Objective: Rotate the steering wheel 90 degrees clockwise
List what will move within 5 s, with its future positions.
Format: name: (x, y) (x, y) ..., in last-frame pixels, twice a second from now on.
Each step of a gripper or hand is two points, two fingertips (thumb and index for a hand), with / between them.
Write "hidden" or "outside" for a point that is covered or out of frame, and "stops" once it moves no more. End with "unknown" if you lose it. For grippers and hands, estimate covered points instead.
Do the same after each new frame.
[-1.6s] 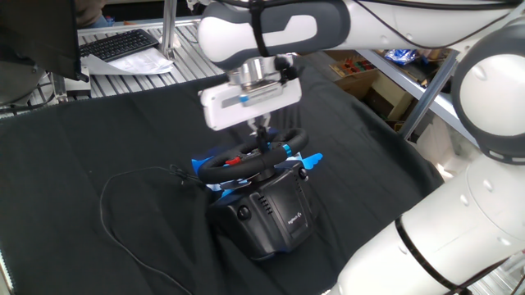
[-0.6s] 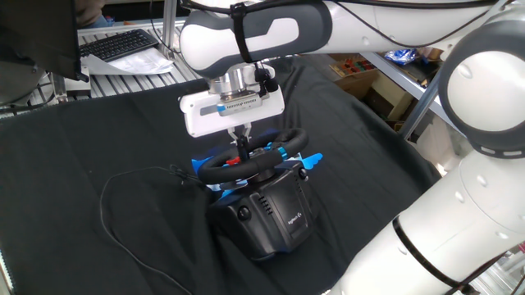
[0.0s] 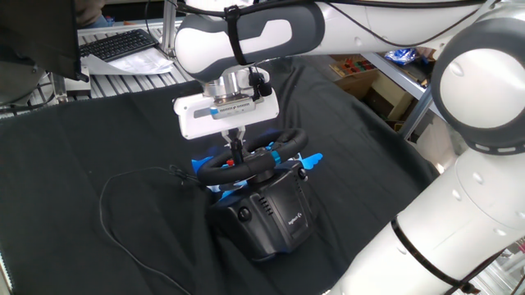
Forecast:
gripper: (240, 165)/(240, 165) (241, 164)/(241, 164) (248, 158)/(248, 158) (247, 162)/(247, 162) (244, 165)/(244, 165) (242, 169)/(242, 169) (240, 170)/(240, 170) (237, 169)/(237, 169) (237, 168)/(237, 168) (237, 162)/(237, 162) (232, 165)/(232, 165)

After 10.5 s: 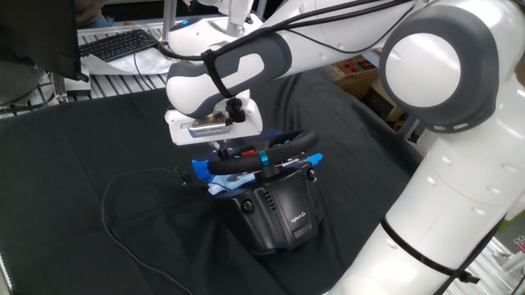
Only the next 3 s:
human hand: (99, 14)/(89, 23) (99, 14)/(89, 23) (99, 14)/(89, 23) (99, 14)/(89, 23) (99, 14)/(89, 23) (99, 20)/(99, 21) (100, 30)/(115, 20)
gripper: (228, 167)/(228, 167) (231, 163)/(231, 163) (234, 160)/(234, 160) (225, 159)/(225, 159) (224, 154)/(224, 154) (232, 147)/(232, 147) (246, 137)/(246, 137)

